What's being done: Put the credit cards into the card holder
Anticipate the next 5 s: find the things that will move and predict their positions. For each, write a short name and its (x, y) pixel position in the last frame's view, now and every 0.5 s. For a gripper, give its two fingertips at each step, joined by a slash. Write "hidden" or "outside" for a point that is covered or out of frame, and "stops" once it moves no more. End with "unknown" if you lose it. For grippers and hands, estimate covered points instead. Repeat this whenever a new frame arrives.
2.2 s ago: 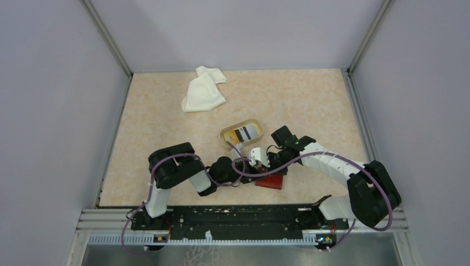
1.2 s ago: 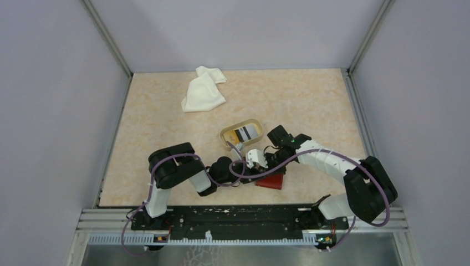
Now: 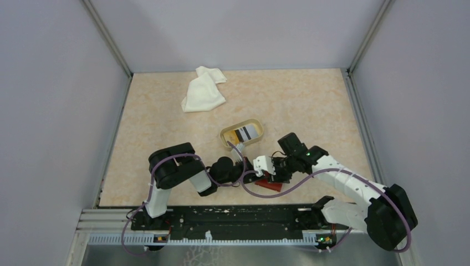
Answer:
robot's right gripper: (273, 181)/(271, 170) (272, 175)/(271, 171) (272, 173)/(272, 172) (273, 173)/(273, 172) (273, 173)/(273, 173) (272, 177)/(272, 177) (271, 177)/(271, 177) (270, 178)/(270, 178) (270, 177)/(270, 169) (272, 175)/(271, 168) (271, 170)/(271, 170)

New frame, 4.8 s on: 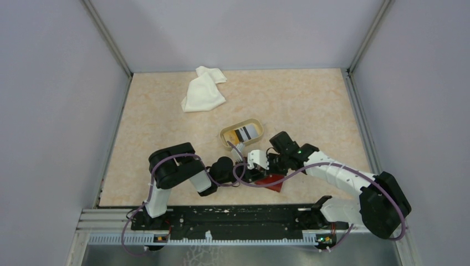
robot's right gripper: (271, 171)/(271, 170) (271, 172)/(271, 172) (271, 176)/(271, 175) (270, 175)/(270, 175) (270, 177)/(270, 176) (271, 177)/(271, 176) (274, 179)/(274, 179) (272, 179)/(272, 171) (275, 185)/(273, 175) (274, 178)/(273, 171) (273, 174)/(273, 174)

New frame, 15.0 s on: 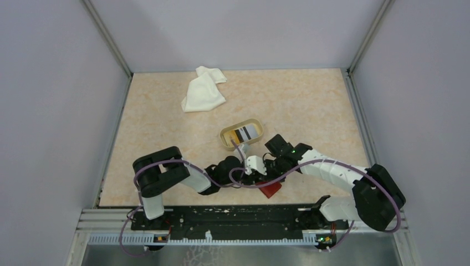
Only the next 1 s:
robot's left gripper: (266, 179)/(266, 179) (250, 161)/(259, 165) (222, 154)/(231, 163)
robot's right gripper: (270, 181)/(269, 178) (276, 162)/(284, 140) (280, 127)/(300, 111)

